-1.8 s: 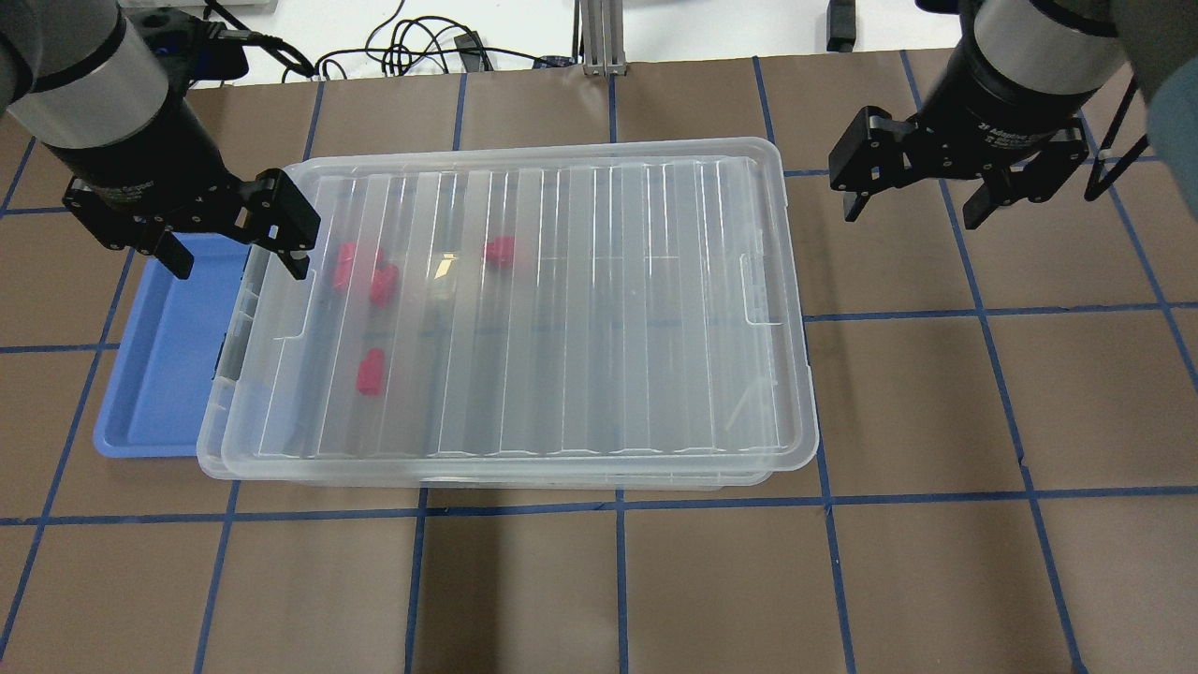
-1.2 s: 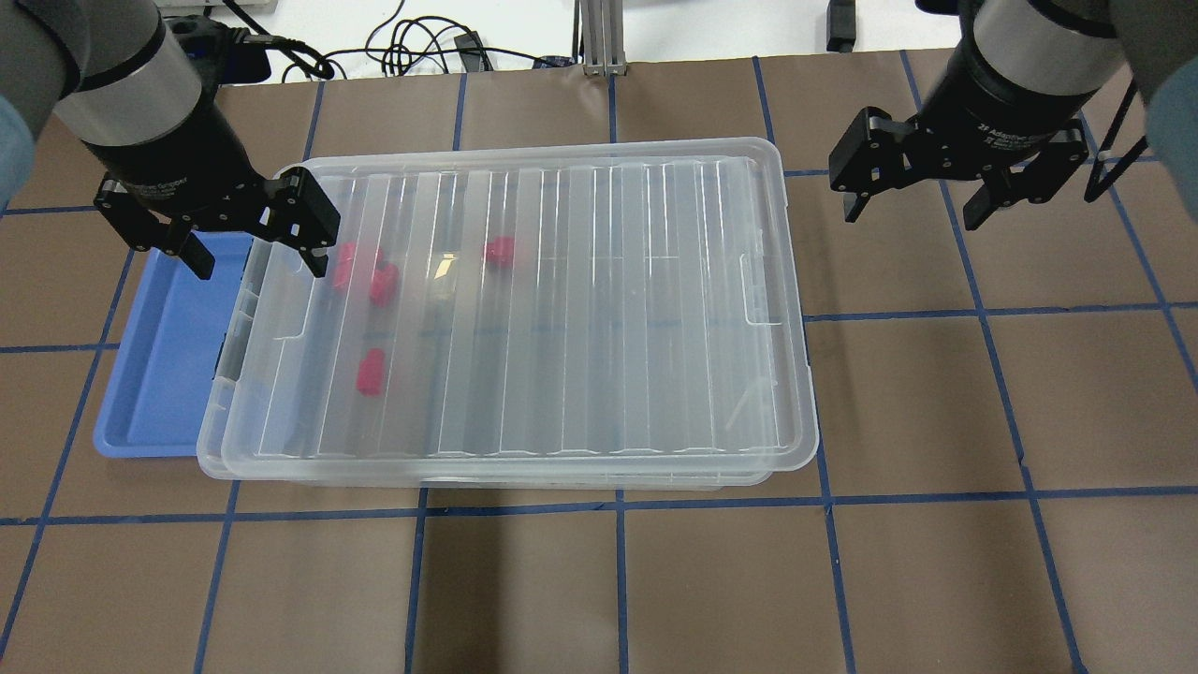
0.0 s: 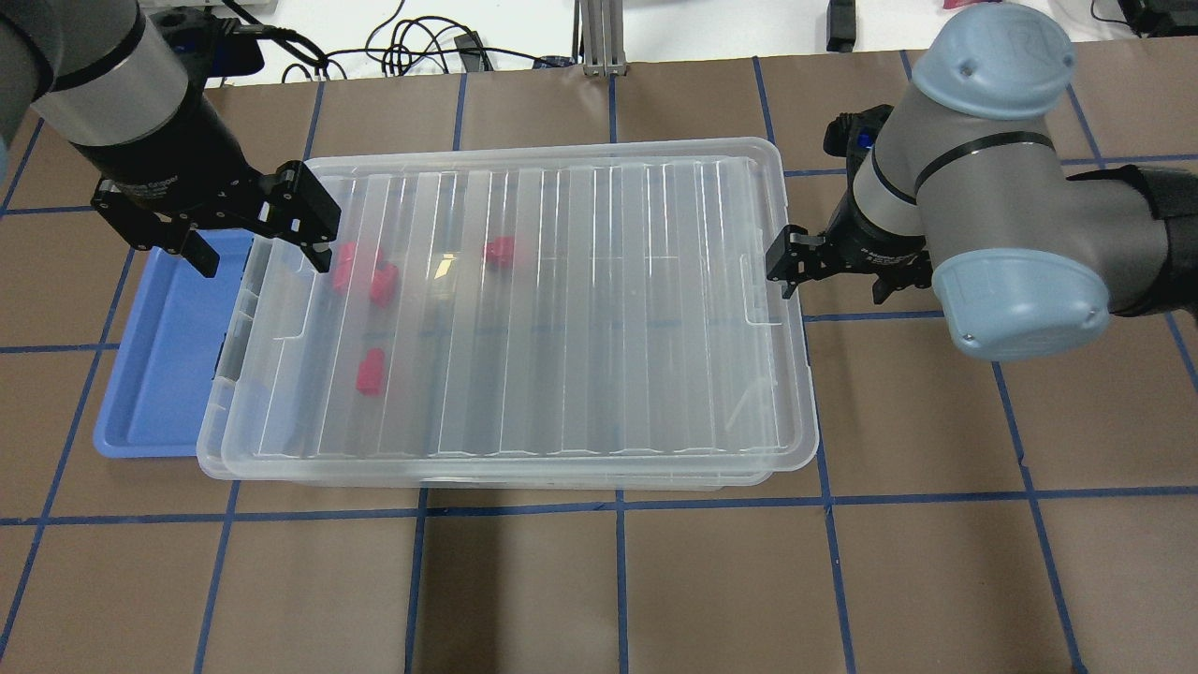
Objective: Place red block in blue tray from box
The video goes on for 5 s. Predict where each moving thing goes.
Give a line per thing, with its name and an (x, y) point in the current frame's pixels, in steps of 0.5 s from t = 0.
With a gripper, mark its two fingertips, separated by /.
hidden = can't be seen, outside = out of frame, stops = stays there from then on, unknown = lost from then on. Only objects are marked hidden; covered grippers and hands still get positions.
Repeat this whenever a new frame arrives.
clear plastic lid: (526, 307) (526, 307) (566, 307) (627, 304) (671, 303) (705, 303) (720, 303) stops
robot's left gripper: (220, 268)/(322, 262) (222, 276)/(323, 270) (214, 279)/(316, 275) (212, 280)/(314, 276) (177, 276)/(271, 273) (217, 290)/(301, 288) (256, 310)/(334, 307) (292, 340)/(364, 335) (309, 358)/(378, 352) (323, 362)/(388, 356) (333, 374)/(396, 369)
robot's right gripper: (791, 288)/(874, 293) (777, 284)/(858, 287) (807, 283)/(889, 281) (880, 279)/(965, 271) (932, 274)/(1018, 262) (962, 273)/(1049, 262) (984, 273)/(1074, 261) (984, 255)/(1077, 243) (957, 202)/(1061, 202) (899, 187)/(1008, 191) (898, 171)/(1007, 181)

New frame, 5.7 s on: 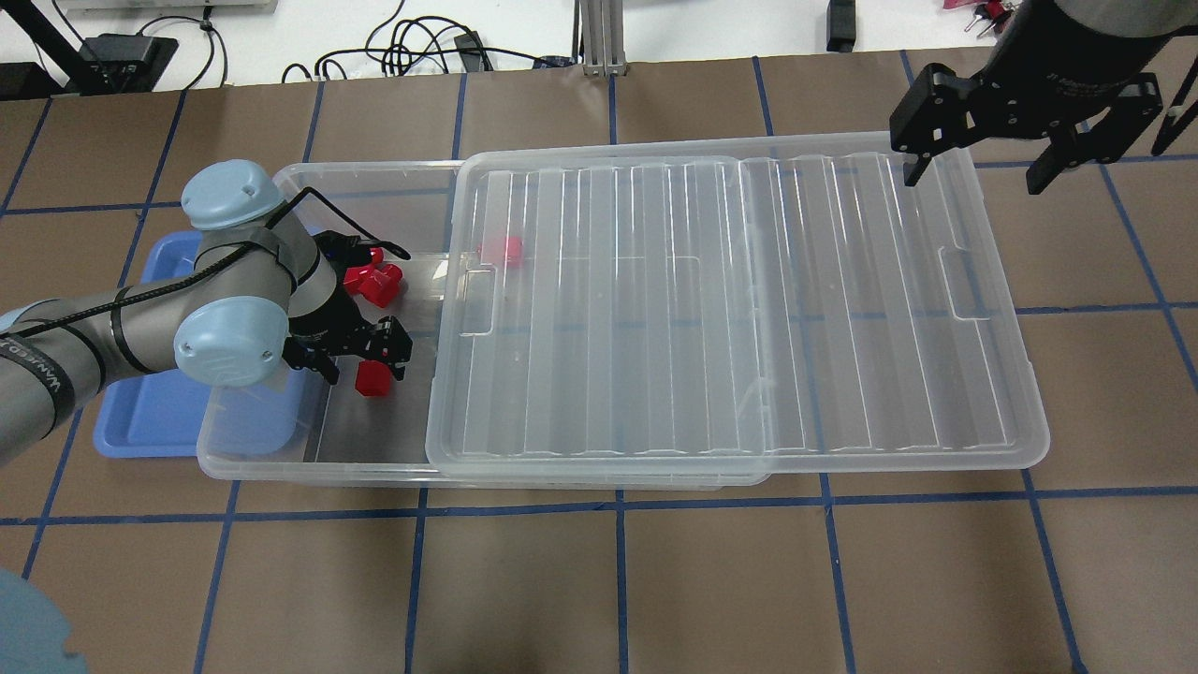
red block: (372, 373) (364, 355) (350, 336) (261, 292) (173, 248) (151, 280) (176, 314) (200, 338) stops
robot's left gripper: (342, 382)/(402, 377) (362, 385)/(390, 383) (349, 350)/(374, 348) (301, 293)/(330, 290) (162, 250)/(192, 248) (140, 290)/(166, 289) (165, 325)/(188, 325) (195, 349)/(217, 349) (200, 351)/(222, 352) (182, 348)/(218, 349) (107, 318)/(174, 323)
robot's right gripper: (916, 177)/(1029, 185) (920, 178)/(1034, 184) (922, 183)/(1038, 188) (923, 189)/(1038, 194) (923, 201)/(1039, 206) (921, 204)/(1036, 209) (921, 205)/(1036, 210) (921, 206)/(1035, 211) (921, 207)/(1036, 212) (954, 200)/(1072, 203) (1026, 204)/(1145, 200)

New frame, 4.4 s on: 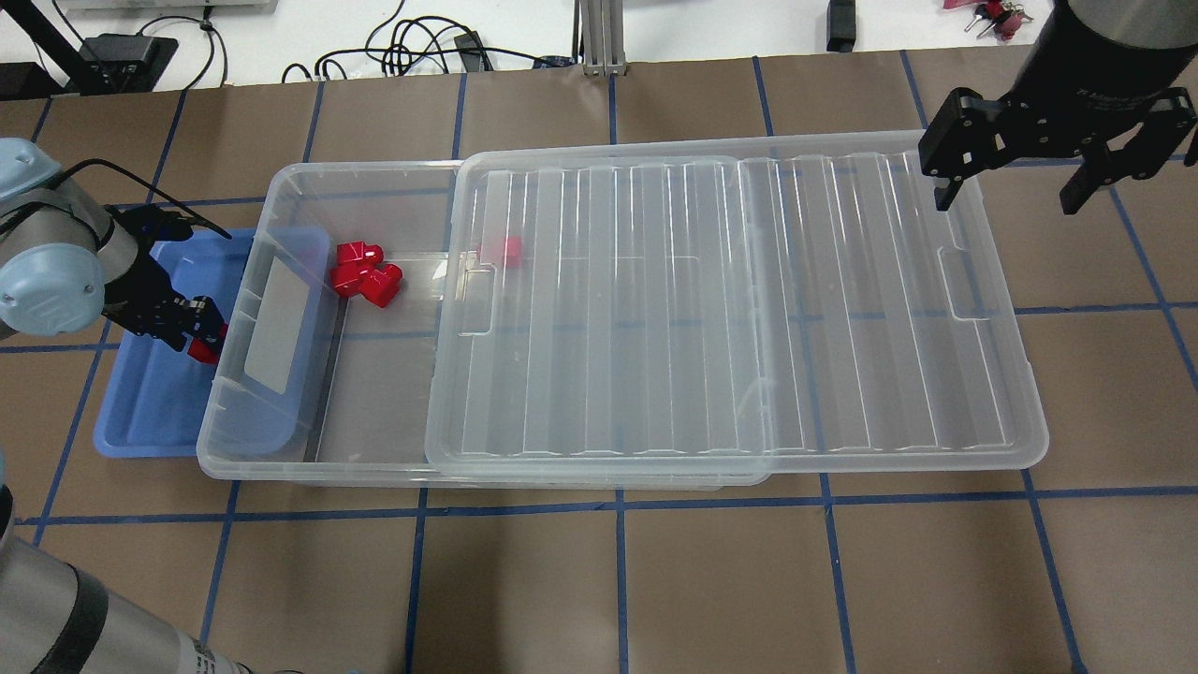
clear plastic lid: (724, 303) (724, 303) (724, 303) (724, 303) (712, 303) (665, 305) (595, 305) (536, 307) (526, 307) stops
robot's left gripper: (191, 350)/(220, 350) (119, 326)/(184, 329) (62, 266)/(142, 269) (158, 226)/(253, 225) (277, 247)/(375, 239) (251, 254)/(349, 240) (221, 257)/(318, 249) (210, 253)/(307, 250) (216, 261)/(313, 258) stops
robot's right gripper: (945, 201)/(1061, 205) (1013, 201)/(1133, 199) (1082, 245)/(1192, 240) (1051, 315)/(1146, 315) (1009, 316)/(1098, 320) (939, 302)/(1025, 303) (857, 283)/(939, 285) (806, 269)/(887, 266) (821, 218)/(909, 214) (856, 165)/(963, 161) (860, 166)/(968, 164)

